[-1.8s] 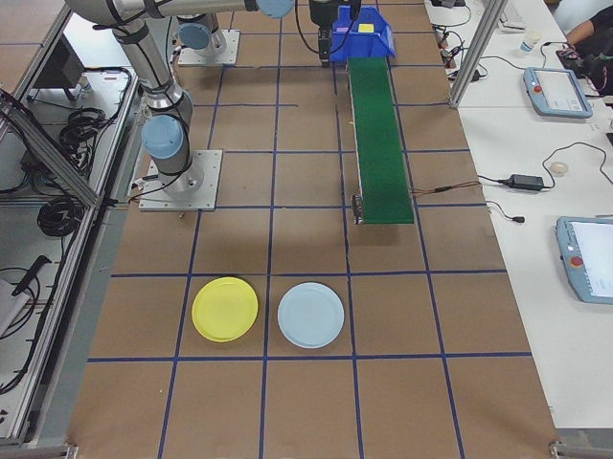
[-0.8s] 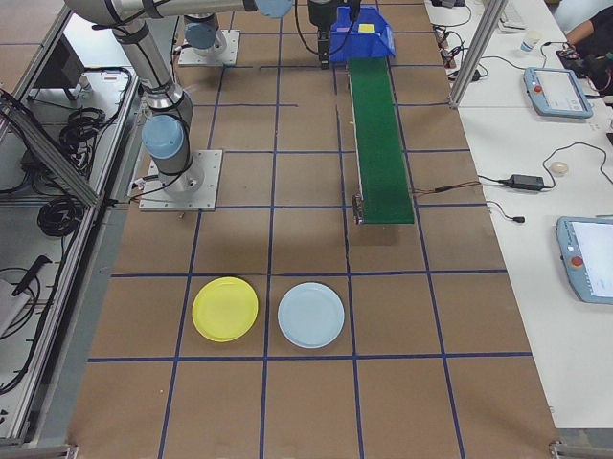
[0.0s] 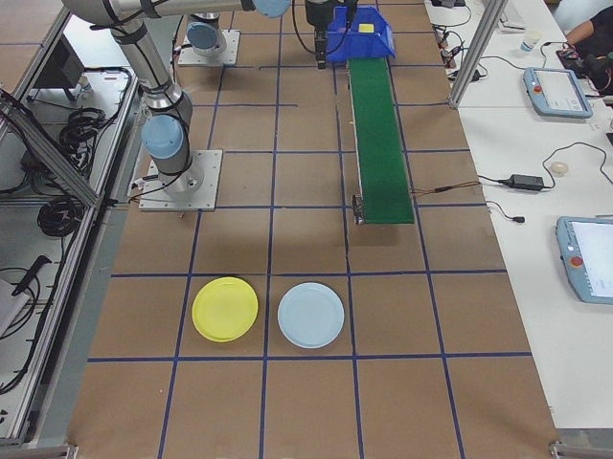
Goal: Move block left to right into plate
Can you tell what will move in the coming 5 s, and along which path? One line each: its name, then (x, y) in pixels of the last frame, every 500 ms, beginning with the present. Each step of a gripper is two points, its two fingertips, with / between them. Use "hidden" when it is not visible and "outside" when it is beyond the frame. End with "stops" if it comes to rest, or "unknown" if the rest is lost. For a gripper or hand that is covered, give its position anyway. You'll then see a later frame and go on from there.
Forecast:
purple block: hidden hidden hidden hidden hidden hidden (364, 52) (364, 65) hidden hidden hidden
robot's left gripper: (351, 18)/(351, 30) (351, 26)/(350, 38) (347, 36)/(347, 41) (349, 32)/(349, 35) (354, 13)/(355, 16) (361, 25)/(361, 29) (367, 47)/(367, 56) (367, 53)/(368, 66) (373, 35)/(375, 47) (371, 16)/(374, 28) (367, 22)/(370, 34)
robot's right gripper: (324, 49)/(323, 69) (327, 54)/(326, 73) (326, 54)/(325, 73) (325, 53)/(324, 72) (328, 54)/(327, 73) (328, 55)/(326, 74) (326, 56)/(324, 75) (323, 62)/(322, 81) (327, 70)/(325, 89) (355, 95)/(353, 114) (367, 120)/(365, 139)

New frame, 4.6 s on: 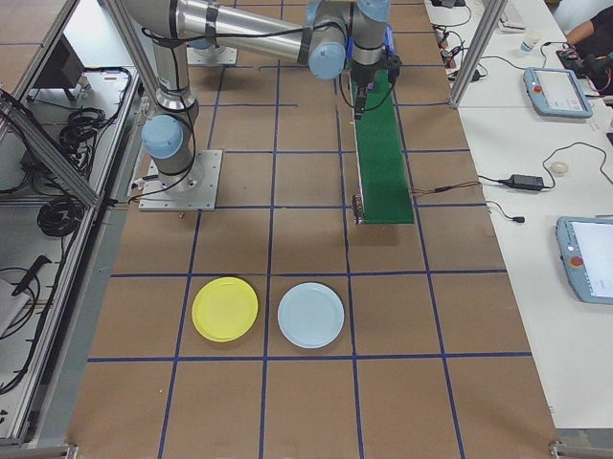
purple block: hidden hidden hidden (369, 91) (370, 98) (371, 102) hidden hidden hidden hidden (374, 141)
yellow block: hidden hidden hidden (366, 30) (368, 25) (368, 24) (367, 33) (366, 43) (366, 53) (367, 61) (368, 68)
robot's left gripper: (370, 16)/(374, 28) (367, 22)/(369, 34) (368, 25)/(370, 38) (366, 31)/(367, 38) (366, 35)/(366, 38) (367, 16)/(368, 19) (366, 19)/(366, 22) (365, 45)/(365, 49) (366, 48)/(365, 61) (368, 38)/(367, 52) outside/(351, 10)
robot's right gripper: (358, 99)/(357, 118) (367, 122)/(365, 141) (373, 140)/(371, 165) (377, 148)/(375, 174) (377, 150)/(375, 176) (381, 150)/(380, 176) (380, 150)/(379, 176) (380, 150)/(379, 176) (379, 150)/(378, 176) (383, 140)/(380, 166) (382, 131)/(378, 155)

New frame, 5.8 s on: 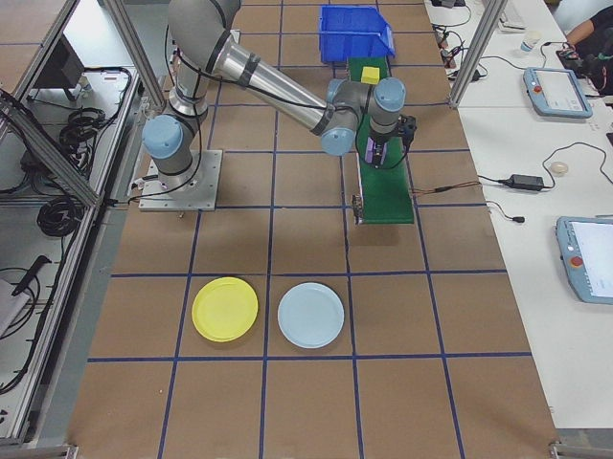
purple block: (375, 151) (378, 172) (378, 196) (344, 260) (321, 300) (315, 306) (310, 312) stops
yellow block: (371, 77) (371, 84) (372, 90) (372, 96) (373, 102) (374, 108) (375, 114) (376, 121) hidden hidden hidden
robot's right gripper: (379, 139)/(376, 162) (376, 154)/(375, 167) (377, 194)/(379, 206) (349, 262)/(353, 276) (310, 297)/(314, 314) (304, 304)/(309, 329) (305, 301)/(311, 331) (316, 278)/(321, 308) (351, 204)/(354, 231) (370, 149)/(369, 174) (384, 128)/(381, 153)

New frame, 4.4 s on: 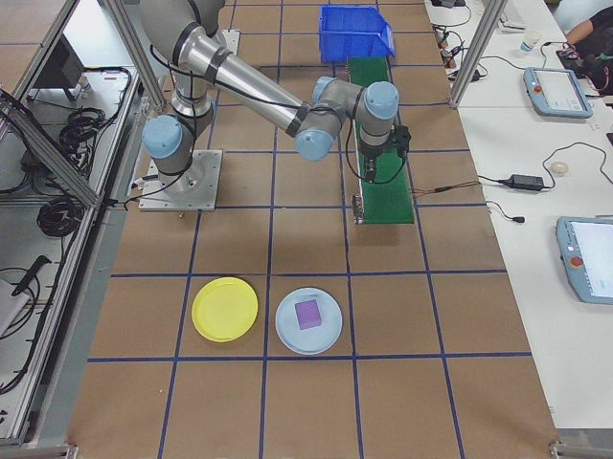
yellow block: hidden hidden hidden (374, 162) (351, 205) (328, 248) (299, 271) (269, 287) (239, 303) (231, 308) (231, 308)
robot's right gripper: (368, 155)/(368, 180) (383, 129)/(380, 154) (385, 132)/(383, 156) (381, 150)/(380, 162) (377, 175)/(378, 186) (339, 242)/(340, 255) (266, 286)/(266, 305) (235, 295)/(234, 322) (234, 295)/(232, 327) (243, 298)/(241, 332) (265, 275)/(267, 307)

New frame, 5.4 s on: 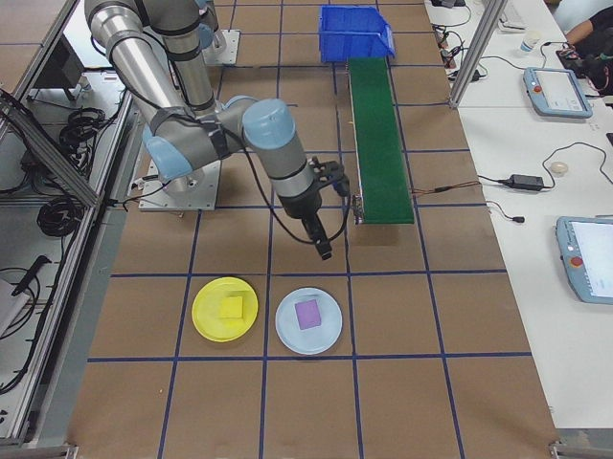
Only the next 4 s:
robot's right gripper: (317, 226)/(330, 251) (342, 155)/(353, 176) (349, 100)/(351, 121) (343, 72)/(341, 93) (330, 40)/(330, 61) (323, 40)/(325, 61) (327, 47)/(329, 69) (340, 64)/(339, 86) (366, 58)/(363, 79)

